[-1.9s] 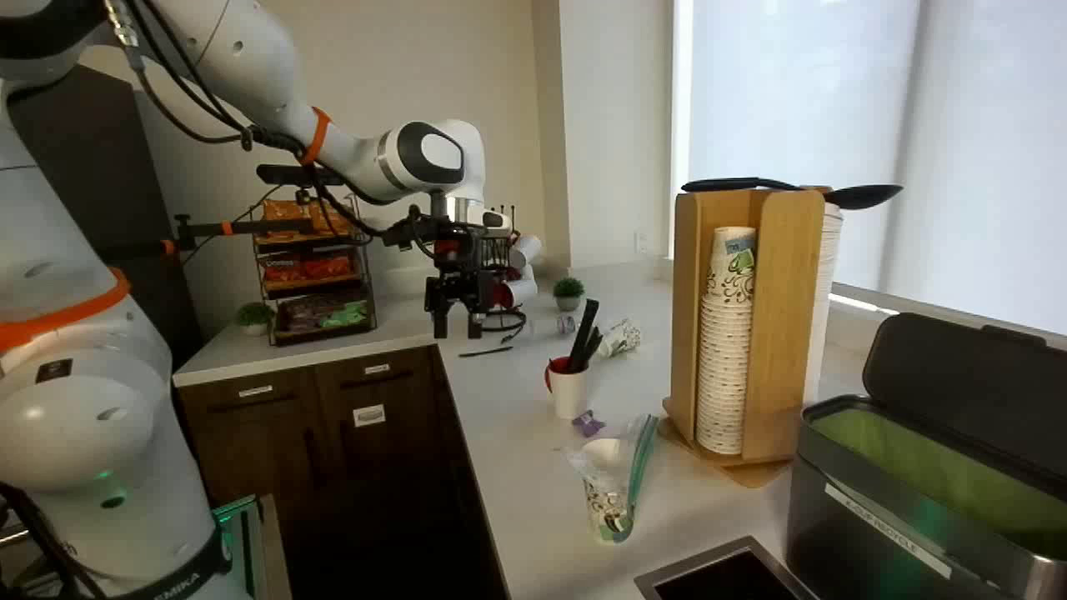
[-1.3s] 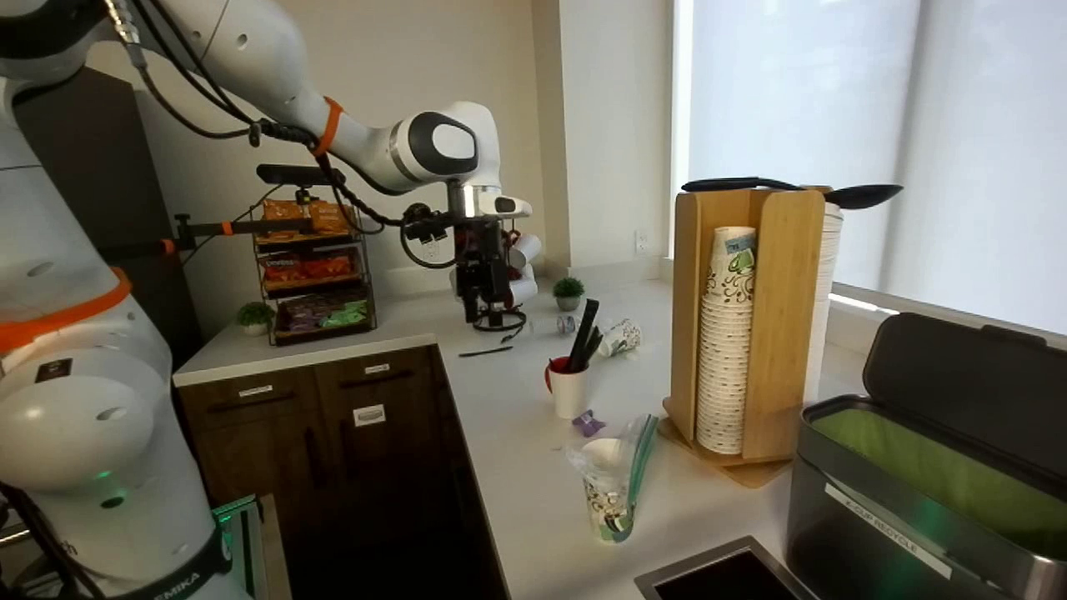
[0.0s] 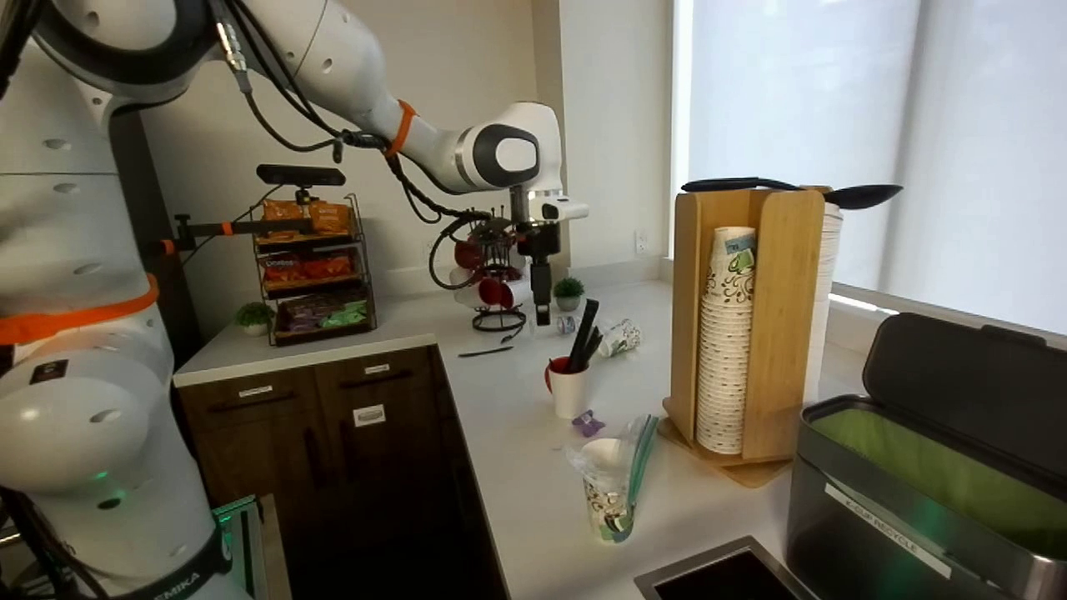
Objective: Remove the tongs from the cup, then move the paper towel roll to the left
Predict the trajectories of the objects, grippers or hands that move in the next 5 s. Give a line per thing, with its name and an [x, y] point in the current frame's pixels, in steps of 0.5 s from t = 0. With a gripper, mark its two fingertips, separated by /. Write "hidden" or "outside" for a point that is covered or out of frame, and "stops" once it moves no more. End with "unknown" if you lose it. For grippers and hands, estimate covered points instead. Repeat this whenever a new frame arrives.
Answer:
black tongs: [579, 350] [579, 350] [579, 350] [579, 350] [579, 350] [579, 350] [579, 350] [580, 347] [580, 332] [574, 322] [540, 318]
gripper: [545, 325]/[543, 312] [577, 320]/[575, 304] [589, 305]/[583, 289] [591, 307]/[586, 291] [594, 315]/[589, 297] [593, 326]/[589, 310] [590, 330]/[587, 319] [591, 328]/[589, 322] [592, 296]/[590, 291] [587, 284]/[584, 280] [556, 280]/[551, 279]

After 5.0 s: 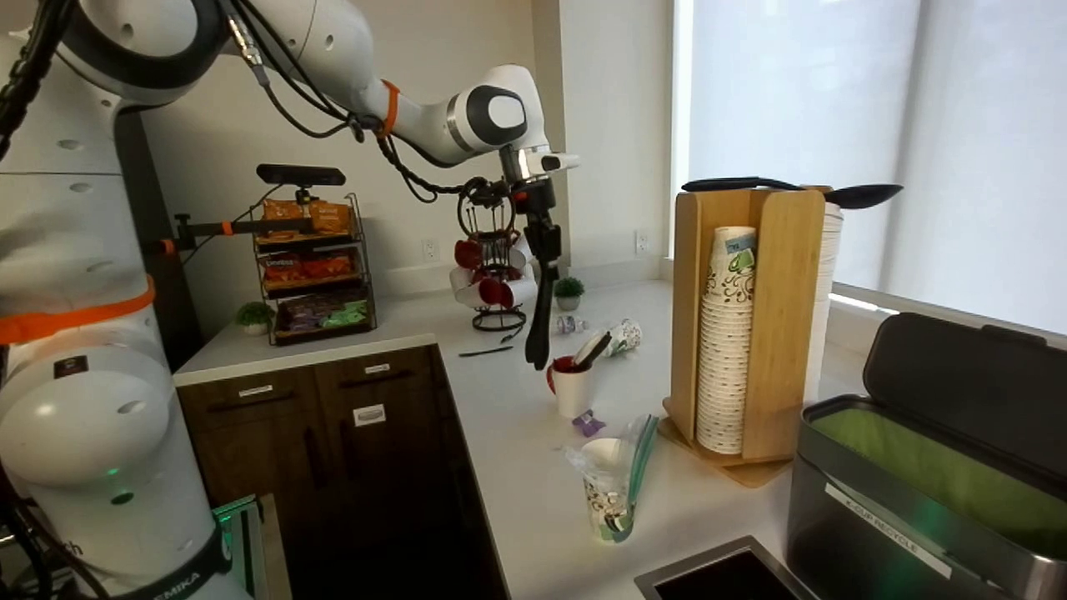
black tongs: [540, 318] [501, 334] [501, 336] [522, 339] [531, 347] [535, 355] [540, 363] stops
gripper: [556, 280]/[551, 279] [518, 297]/[510, 297] [518, 300]/[509, 299] [538, 306]/[528, 306] [538, 322]/[528, 322] [559, 318]/[533, 319] [566, 290]/[533, 293] [556, 282]/[527, 284] [527, 295]/[509, 295] [514, 298]/[501, 297] [514, 298]/[502, 297]

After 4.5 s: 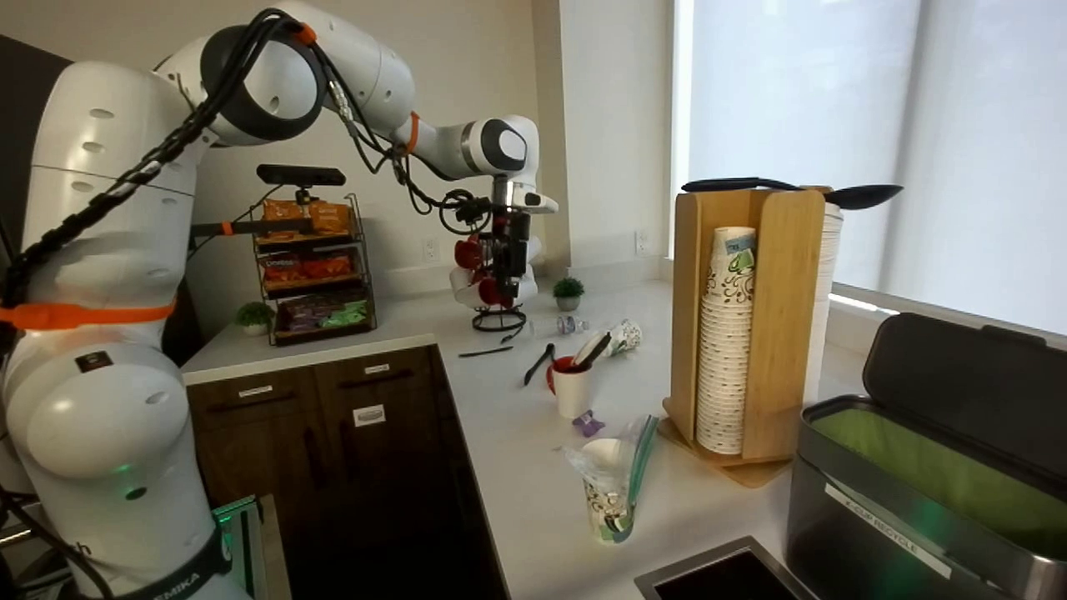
gripper: [514, 297]/[502, 297] [514, 298]/[502, 297] [534, 319]/[523, 314] [555, 372]/[545, 350] [568, 435]/[554, 387] [587, 431]/[573, 386] [736, 508]/[720, 426] [856, 576]/[844, 463] [941, 579]/[963, 469] outside outside

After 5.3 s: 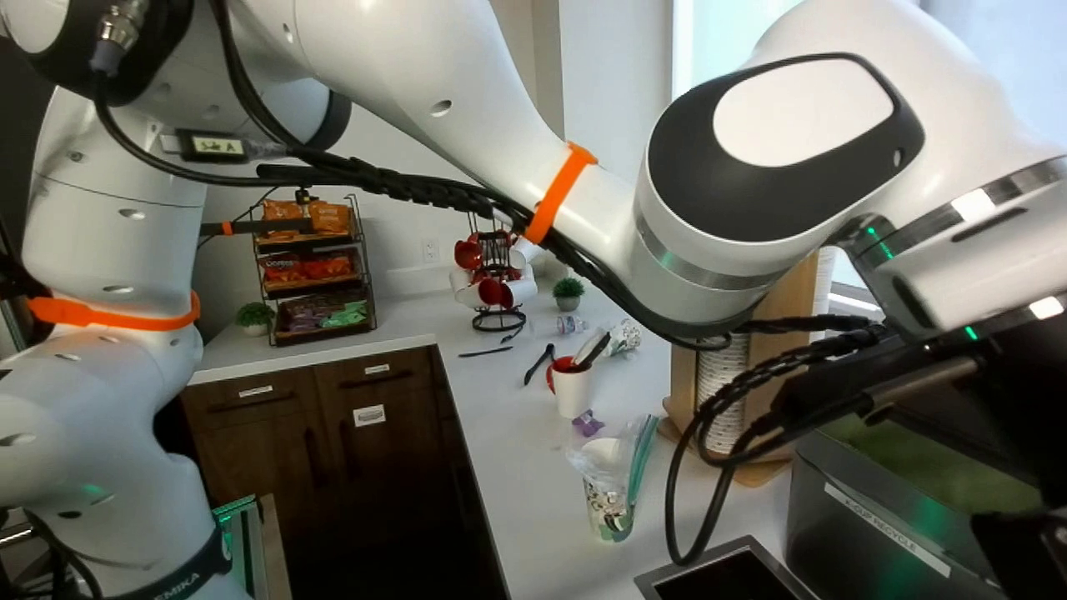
wire paper towel holder: hidden hidden hidden hidden hidden [867, 531] [799, 451] [731, 370] [672, 300] [673, 302] [663, 248]
gripper: outside outside outside outside outside [998, 350]/[997, 345] [827, 191]/[824, 190] [716, 116]/[713, 116] [702, 129]/[699, 129] [701, 132]/[698, 132] [671, 78]/[667, 80]

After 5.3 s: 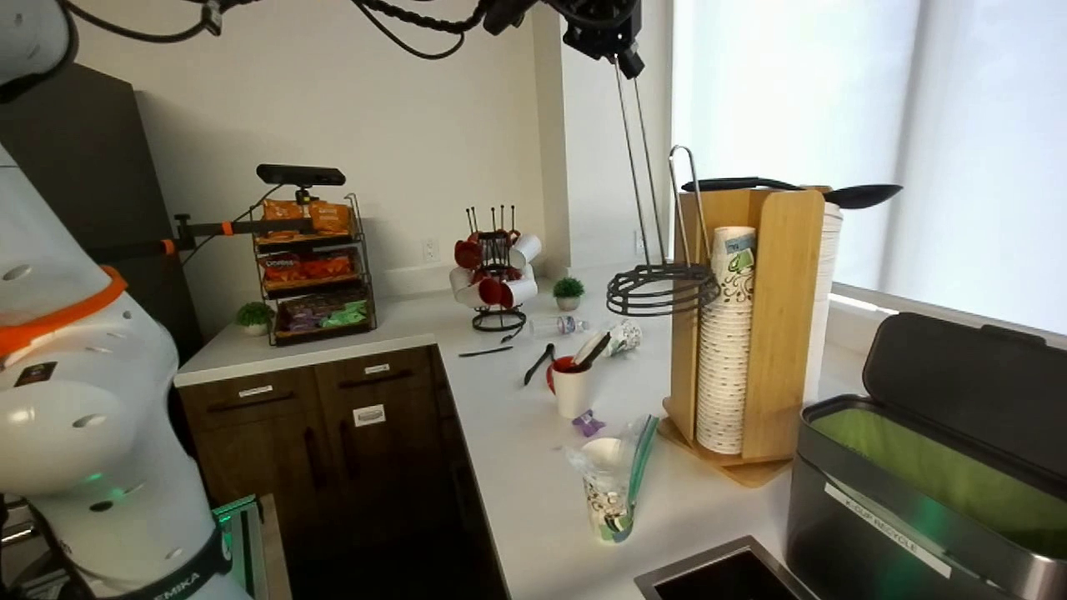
wire paper towel holder: [657, 217] [630, 190] [622, 182] [626, 194] [630, 219] [631, 256] [635, 284] [637, 300] [641, 313] [647, 323] [652, 331]
gripper: [641, 73]/[637, 75] [619, 68]/[615, 70] [607, 84]/[604, 85] [618, 110]/[614, 110] [619, 124]/[616, 124] [620, 175]/[617, 176] [620, 201]/[617, 202] [623, 219]/[620, 219] [633, 231]/[631, 232] [637, 239]/[634, 240] [648, 242]/[638, 244]

